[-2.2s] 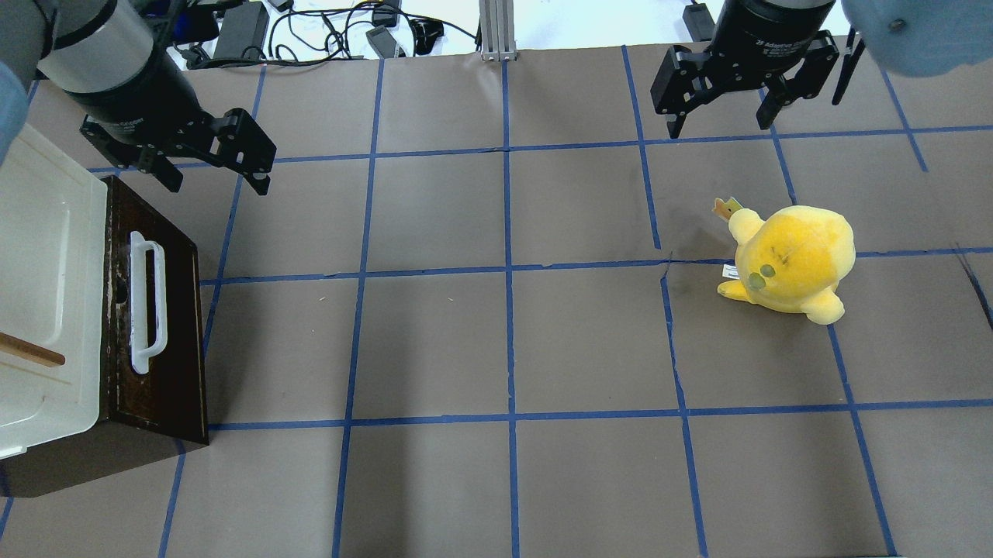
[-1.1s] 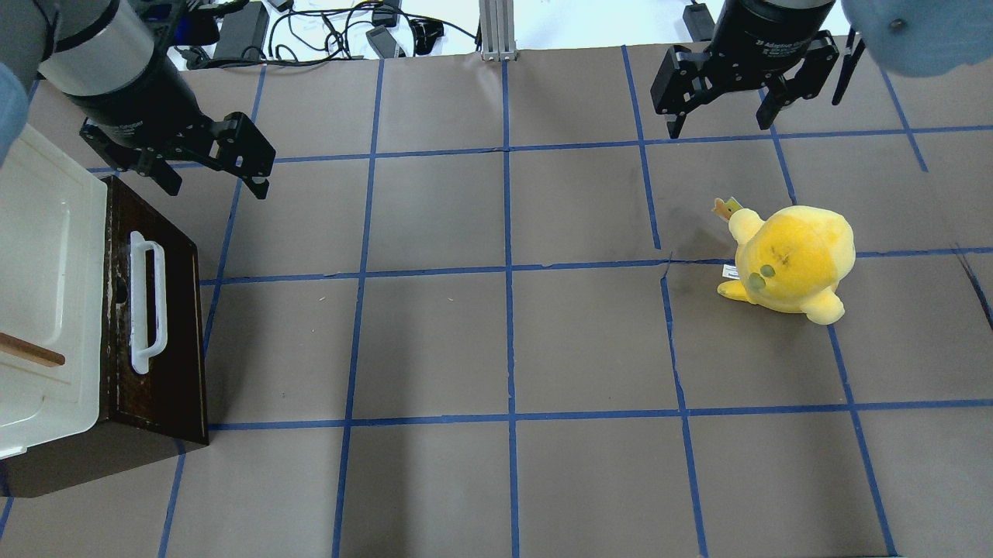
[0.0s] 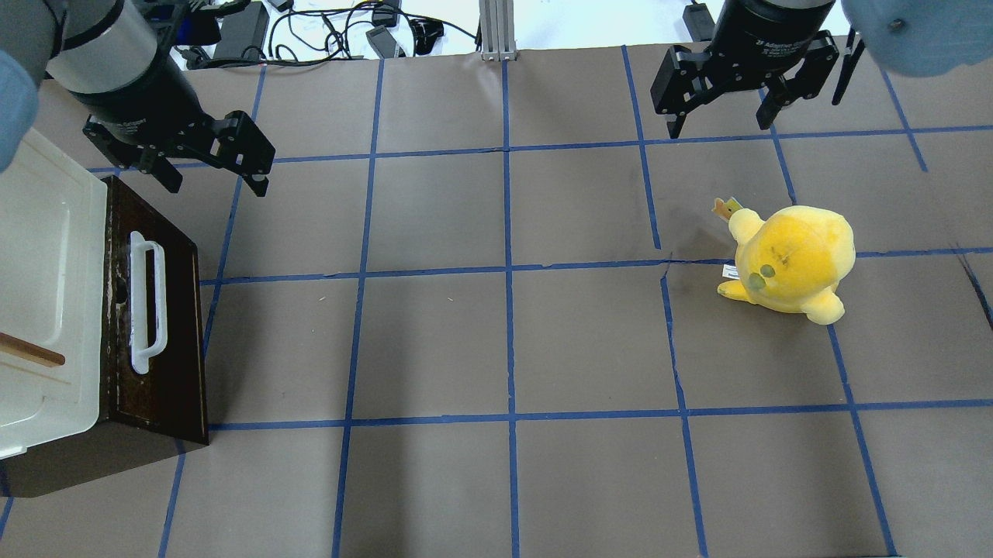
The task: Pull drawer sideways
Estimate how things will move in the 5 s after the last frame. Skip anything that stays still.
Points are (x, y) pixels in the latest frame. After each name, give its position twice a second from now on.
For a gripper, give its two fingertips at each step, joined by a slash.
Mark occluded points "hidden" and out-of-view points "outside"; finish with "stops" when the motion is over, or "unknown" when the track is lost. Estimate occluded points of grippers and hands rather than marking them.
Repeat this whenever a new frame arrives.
robot's left gripper: (184, 187)/(262, 190) (187, 184)/(264, 185) (186, 200)/(265, 195) (198, 217)/(273, 216) (181, 236)/(252, 239) (171, 241)/(237, 248) (156, 245)/(222, 251) (152, 257)/(213, 262) (155, 273)/(205, 275) (150, 280)/(197, 282) (147, 285)/(195, 285)

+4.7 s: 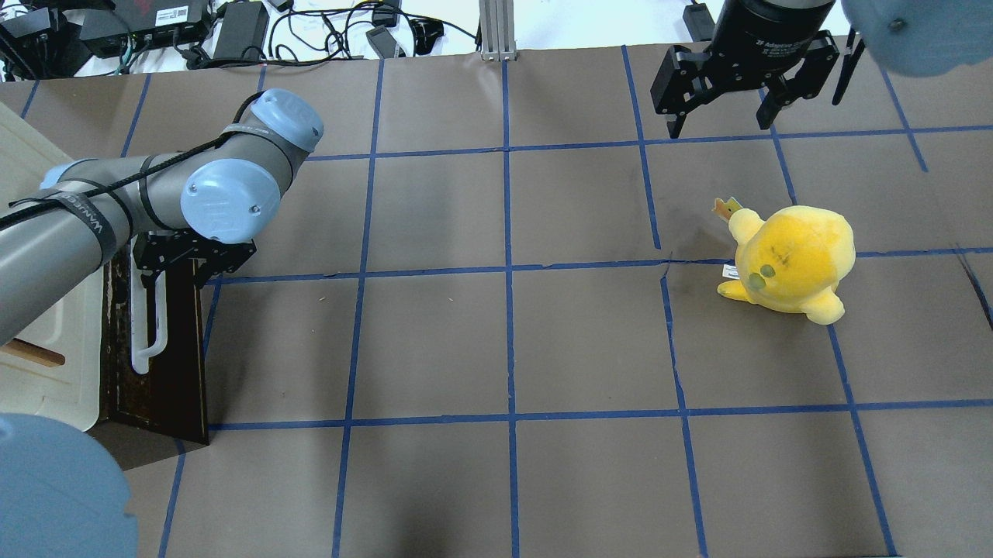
robot's left gripper: (147, 284)/(195, 284) (148, 285)/(194, 286) (152, 288)/(189, 288) (150, 289)/(186, 289) (145, 289)/(185, 290) (146, 291)/(181, 292) (147, 291)/(175, 292) (151, 292)/(165, 292) (150, 290)/(164, 291) stops

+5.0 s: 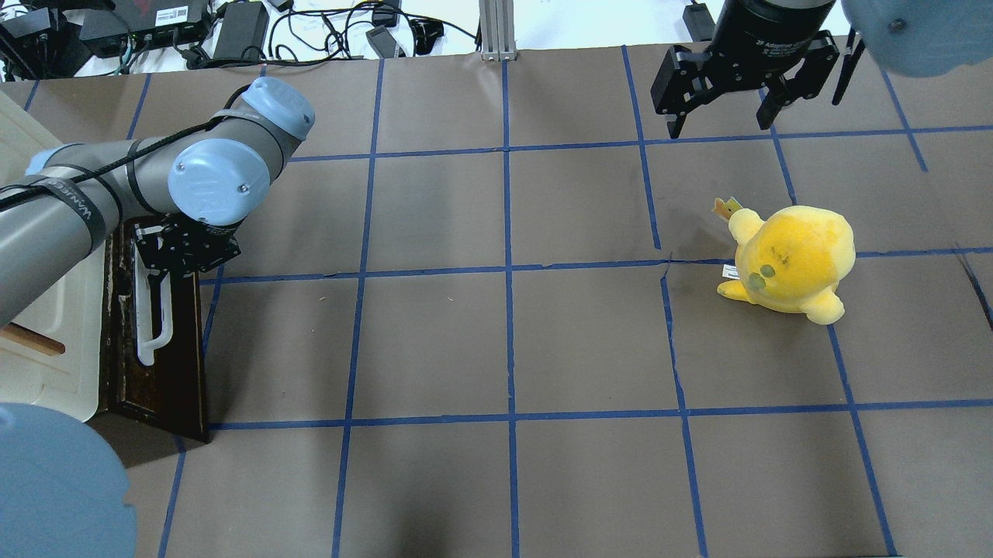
brown wooden drawer with white handle: (88, 310) (92, 310) (95, 310) (98, 312) (100, 313) (105, 312) (115, 310) (126, 310) (137, 308) (144, 306) (153, 304)
robot's left gripper: (155, 284)/(168, 284) (159, 284)/(171, 284) (162, 283)/(175, 284) (158, 286)/(171, 287) (165, 285)/(177, 286) (172, 282)/(185, 283) (182, 280)/(194, 281) (196, 280)/(208, 280) (208, 278)/(220, 278) (214, 276)/(226, 276) (224, 271)/(236, 272)

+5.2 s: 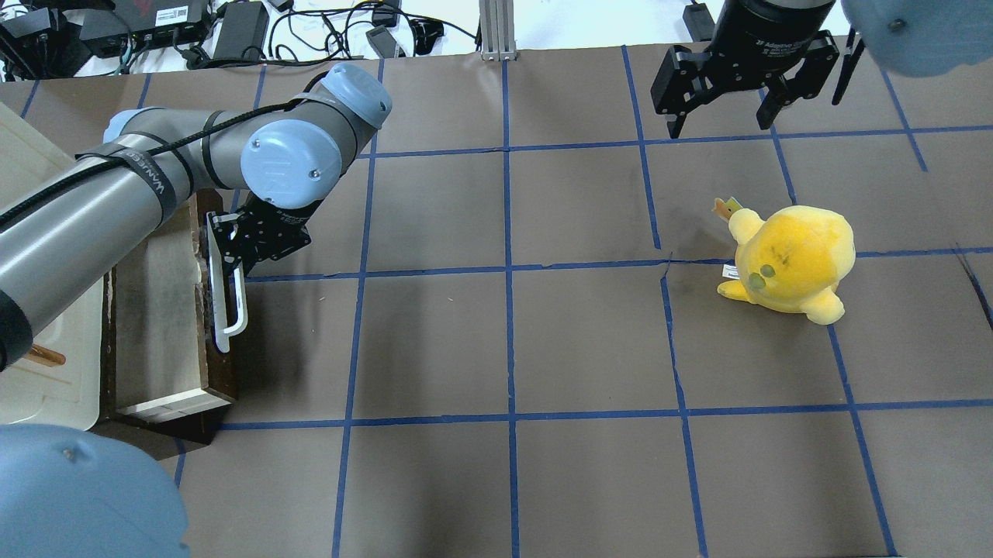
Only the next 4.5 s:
brown wooden drawer with white handle: (155, 304) (165, 300) (174, 299) (182, 297) stops
robot's left gripper: (227, 271)/(239, 272) (236, 269)/(248, 270) (246, 267)/(258, 267) (253, 263)/(265, 263) (259, 261)/(273, 262) (251, 249)/(300, 252) (279, 196)/(349, 193) (291, 150)/(365, 141) (239, 127)/(315, 114) (213, 164)/(292, 158)

